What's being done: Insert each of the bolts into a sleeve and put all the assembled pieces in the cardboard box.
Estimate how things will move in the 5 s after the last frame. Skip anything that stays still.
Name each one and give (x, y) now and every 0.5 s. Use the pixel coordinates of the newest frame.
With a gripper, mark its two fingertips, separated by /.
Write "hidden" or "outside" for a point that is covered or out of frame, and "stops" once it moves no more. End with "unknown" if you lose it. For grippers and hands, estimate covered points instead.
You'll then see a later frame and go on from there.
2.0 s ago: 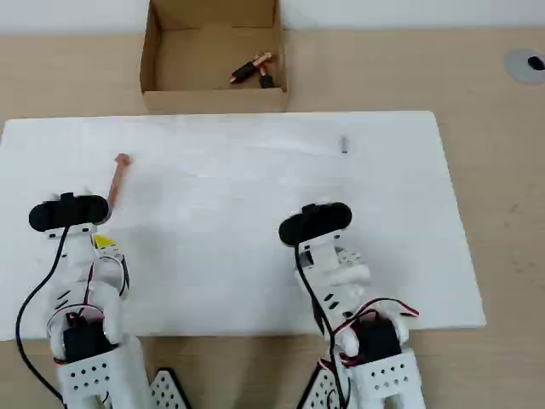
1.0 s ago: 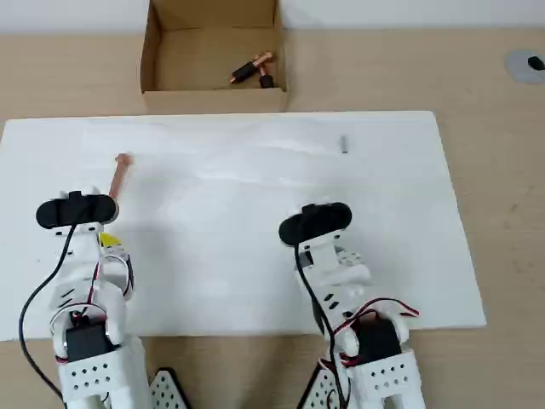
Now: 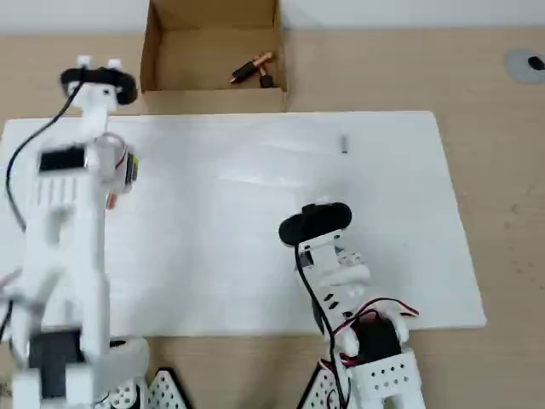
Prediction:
copper bolt: (117, 181) (117, 181) (118, 181) (121, 182) (118, 193) (110, 210) (102, 227) (111, 212) (106, 192) (127, 172) (170, 185)
black sleeve: hidden hidden hidden hidden hidden hidden hidden hidden (235, 212) (199, 234) (193, 248)
left gripper: (107, 164)/(135, 159) (102, 165)/(124, 160) (113, 168)/(133, 164) (120, 169)/(137, 166) (116, 182)/(132, 179) (106, 202)/(122, 198) (96, 222)/(112, 218) (106, 208)/(120, 203) (101, 186)/(116, 181) (118, 164)/(135, 160) (157, 172)/(174, 168)
right gripper: (306, 227)/(318, 222) (306, 227)/(318, 222) (306, 227)/(318, 222) (306, 227)/(318, 222) (306, 227)/(318, 222) (306, 227)/(318, 222) (306, 227)/(318, 222) (299, 221)/(312, 216) (239, 212)/(256, 202) (187, 236)/(206, 222) (181, 250)/(199, 234)

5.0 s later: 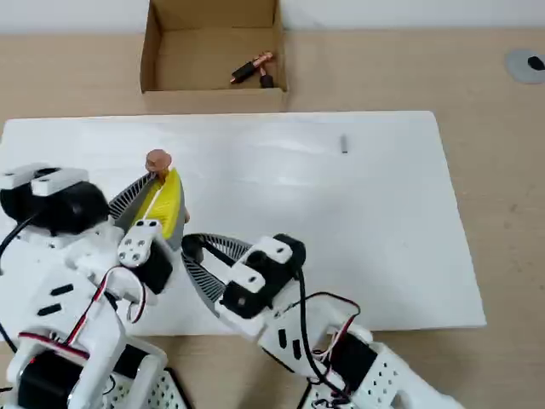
copper bolt: (170, 185) (171, 207) (179, 208) (187, 210) (193, 215) (196, 222) (197, 231) (212, 225) (234, 201) hidden hidden
black sleeve: (193, 248) (195, 250) (199, 248) (203, 246) (205, 245) (206, 244) (206, 245) (218, 230) (237, 206) hidden hidden
left gripper: (157, 172)/(174, 168) (158, 193)/(175, 190) (166, 194)/(184, 192) (175, 196)/(193, 194) (182, 200)/(200, 198) (184, 205)/(208, 205) (176, 208)/(210, 211) (123, 218)/(164, 217) (60, 226)/(102, 215) (68, 229)/(99, 220) (74, 232)/(99, 223)
right gripper: (181, 250)/(199, 234) (184, 254)/(200, 236) (189, 251)/(204, 234) (194, 249)/(207, 232) (197, 247)/(210, 230) (198, 245)/(212, 229) (197, 246)/(211, 230) (207, 229)/(223, 214) (225, 158)/(243, 146) (230, 48)/(246, 42) (229, 22)/(244, 17)

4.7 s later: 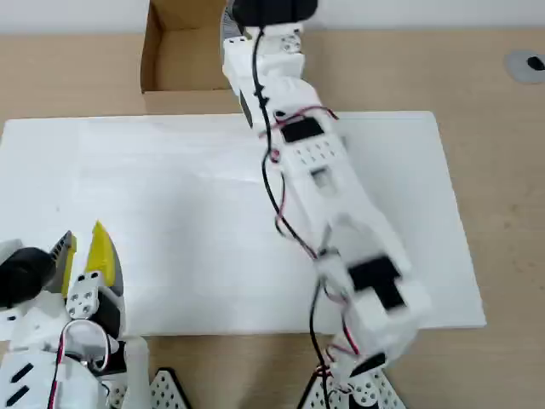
left gripper: (71, 231)/(98, 222) (77, 232)/(100, 224) (82, 233)/(102, 226) (83, 233)/(103, 226) (82, 234)/(102, 226) (74, 236)/(95, 227) (62, 240)/(82, 230) (50, 245)/(70, 233) (40, 249)/(61, 236) (42, 254)/(62, 241) (43, 257)/(64, 244)
right gripper: (232, 4)/(247, 0) (228, 33)/(242, 28) (224, 56)/(238, 51) (223, 60)/(237, 55) (236, 81)/(249, 73) (239, 87)/(254, 72) (252, 76)/(268, 64) (265, 65)/(283, 55) (286, 63)/(307, 55) (341, 98)/(370, 90) (363, 136)/(395, 129)

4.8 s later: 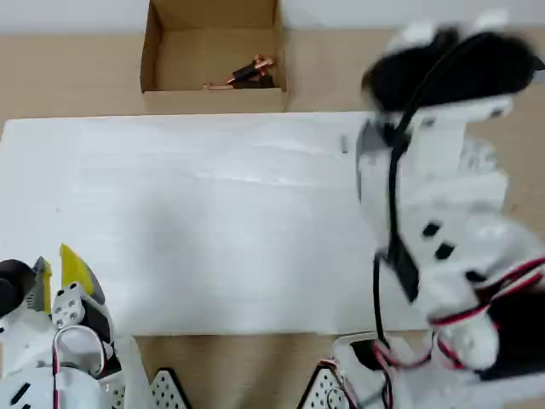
right gripper: (374, 118)/(408, 111) (348, 162)/(376, 155) (322, 206)/(343, 200) (312, 228)/(330, 223) stops

